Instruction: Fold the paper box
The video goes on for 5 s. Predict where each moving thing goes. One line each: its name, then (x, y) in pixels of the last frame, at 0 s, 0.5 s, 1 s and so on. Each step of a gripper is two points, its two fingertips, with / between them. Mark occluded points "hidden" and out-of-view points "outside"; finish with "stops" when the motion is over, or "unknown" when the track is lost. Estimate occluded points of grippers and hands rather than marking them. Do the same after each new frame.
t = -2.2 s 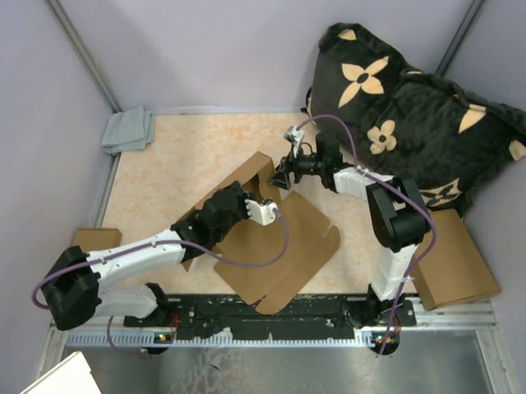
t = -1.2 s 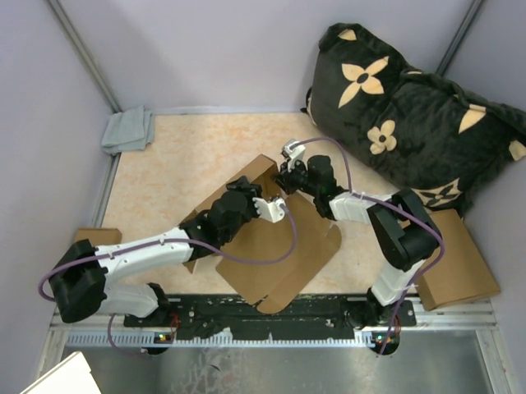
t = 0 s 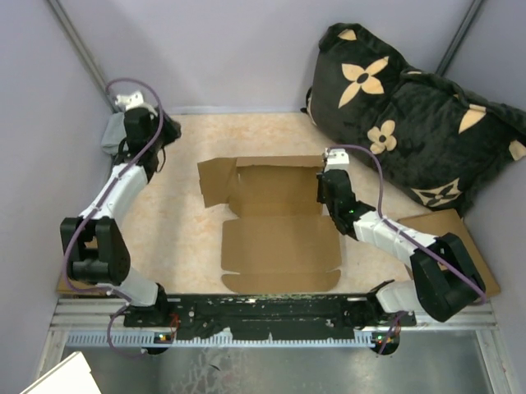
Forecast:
robot's left gripper: (172, 128)/(180, 124) (200, 167)/(208, 164) (213, 176)/(219, 176) (223, 196)/(230, 197) (232, 199)/(239, 201) (233, 196)/(239, 198) (195, 179)/(212, 182) (181, 149)/(195, 145) (202, 177)/(210, 176) (218, 191)/(222, 191) (230, 181)/(238, 184)

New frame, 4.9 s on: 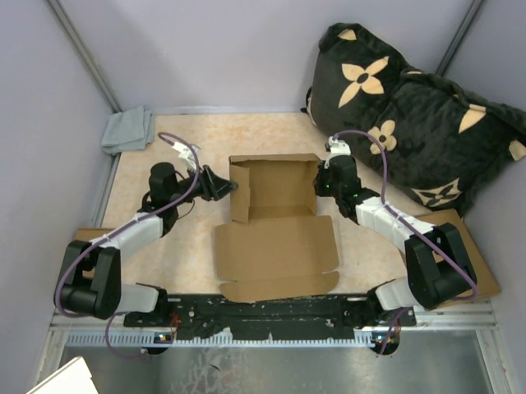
brown cardboard box: (275, 228) (273, 228) (270, 230) (268, 233) (273, 239) (273, 230) (272, 227) (273, 227) (277, 228) stops
robot's left gripper: (229, 182)/(237, 184) (225, 184)/(236, 185) (228, 182)/(233, 182) (229, 181)/(229, 181) (226, 191)/(230, 192) (213, 182)/(228, 182) (210, 189)/(224, 188) (216, 197)/(229, 197) (220, 201)/(232, 201) (224, 203)/(235, 203) (224, 207)/(235, 207)
robot's right gripper: (315, 181)/(316, 181) (314, 183)/(315, 183) (311, 185)/(312, 185) (313, 187)/(314, 187) (309, 188)/(311, 188) (304, 164)/(317, 166) (305, 165)/(318, 167) (300, 184)/(309, 184) (311, 192)/(316, 191) (308, 190)/(319, 189) (316, 186)/(319, 186)

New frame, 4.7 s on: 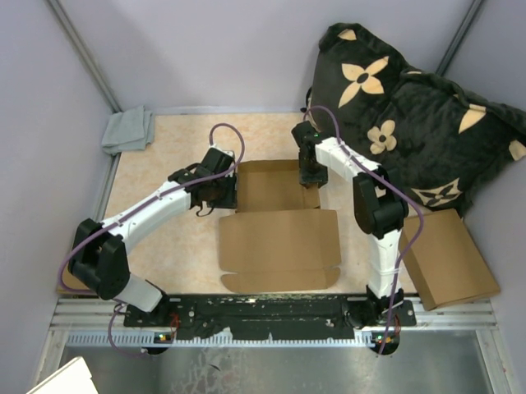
brown cardboard box: (279, 228) (282, 228) (286, 227) (286, 226) (286, 225) (281, 224) (267, 223) (256, 220) (254, 210) (252, 200) (249, 190)
robot's left gripper: (224, 204)/(236, 205) (225, 207)/(236, 207) (225, 207)/(235, 208) (225, 207)/(235, 207) (226, 207)/(236, 208) (227, 208)/(236, 208) (227, 205)/(237, 206) (224, 202)/(233, 202) (213, 189)/(223, 189) (211, 191)/(222, 191) (226, 190)/(236, 190)
robot's right gripper: (309, 187)/(319, 186) (319, 185)/(321, 185) (326, 186)/(327, 186) (326, 191)/(332, 190) (325, 191)/(334, 190) (322, 188)/(323, 188) (302, 193)/(314, 198) (305, 157)/(321, 156) (281, 159)/(293, 154) (276, 166)/(283, 163) (300, 197)/(311, 199)

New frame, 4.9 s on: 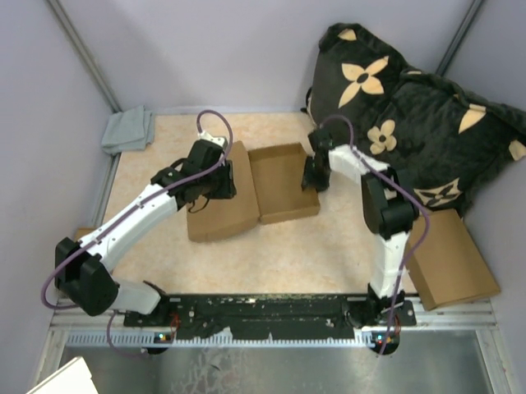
brown cardboard box: (250, 190) (246, 186) (245, 187) (245, 187) (245, 187) (245, 187) (245, 186) (246, 181) (247, 182) (246, 182) (245, 176)
robot's left gripper: (224, 191)/(234, 191) (230, 188)/(240, 188) (211, 191)/(224, 188) (182, 173)/(192, 165) (180, 167)/(190, 161) (191, 162)/(198, 157) (199, 158)/(199, 158) (200, 141)/(200, 141) (204, 144)/(204, 144) (204, 144)/(204, 144) (201, 141)/(202, 142)
robot's right gripper: (303, 190)/(311, 192) (282, 196)/(302, 194) (278, 180)/(295, 177) (293, 184)/(301, 184) (289, 185)/(309, 187) (292, 185)/(313, 188) (295, 185)/(318, 187) (297, 165)/(322, 164) (298, 155)/(316, 155) (296, 160)/(301, 160) (295, 149)/(295, 149)

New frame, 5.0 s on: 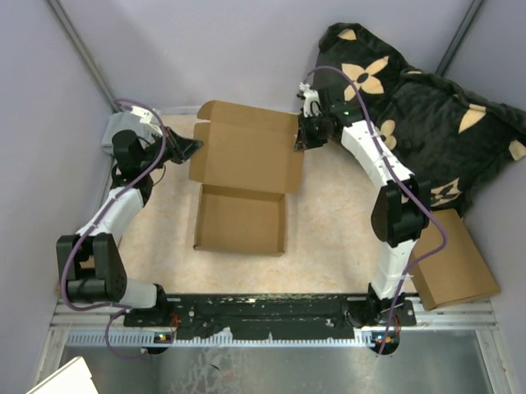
brown cardboard box: (244, 176) (260, 176) (266, 175) (265, 176) (266, 180) (264, 182) (265, 184) (269, 195) (268, 189) (266, 179) (263, 169)
robot's left gripper: (201, 142)/(202, 142) (189, 134)/(197, 135) (200, 128)/(208, 132) (199, 137)/(207, 142) (211, 145)/(219, 150) (206, 147)/(215, 151) (218, 148)/(218, 148) (221, 158)/(221, 158) (222, 169)/(223, 170) (224, 154)/(224, 154) (227, 137)/(227, 137)
robot's right gripper: (295, 149)/(295, 149) (309, 147)/(309, 147) (311, 140)/(311, 140) (309, 141)/(310, 141) (310, 146)/(310, 146) (309, 149)/(309, 149) (308, 150)/(309, 150) (309, 157)/(310, 157) (309, 154)/(310, 154) (310, 152)/(311, 152) (312, 147)/(312, 147)

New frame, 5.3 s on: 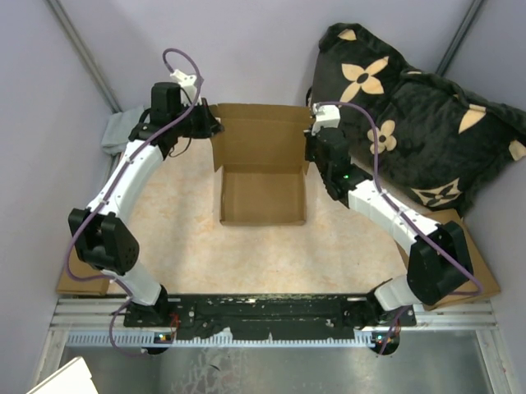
brown cardboard box: (262, 162) (264, 165) (264, 176) (263, 180) (263, 183) (264, 186) (264, 191) (263, 200) (265, 213) (267, 218) (267, 221)
robot's left gripper: (224, 128)/(224, 128) (221, 134)/(222, 134) (219, 150)/(223, 149) (218, 156)/(224, 155) (217, 166)/(221, 165) (218, 171)/(218, 171) (221, 170)/(221, 170) (217, 176)/(217, 176) (213, 200)/(217, 200) (197, 218)/(203, 216) (186, 172)/(201, 168)
robot's right gripper: (309, 138)/(309, 138) (306, 138)/(307, 138) (304, 147)/(305, 147) (305, 152)/(305, 152) (304, 156)/(304, 156) (305, 162)/(305, 162) (306, 167)/(306, 167) (306, 176)/(306, 176) (311, 206)/(320, 206) (328, 226)/(345, 228) (326, 172)/(353, 176)

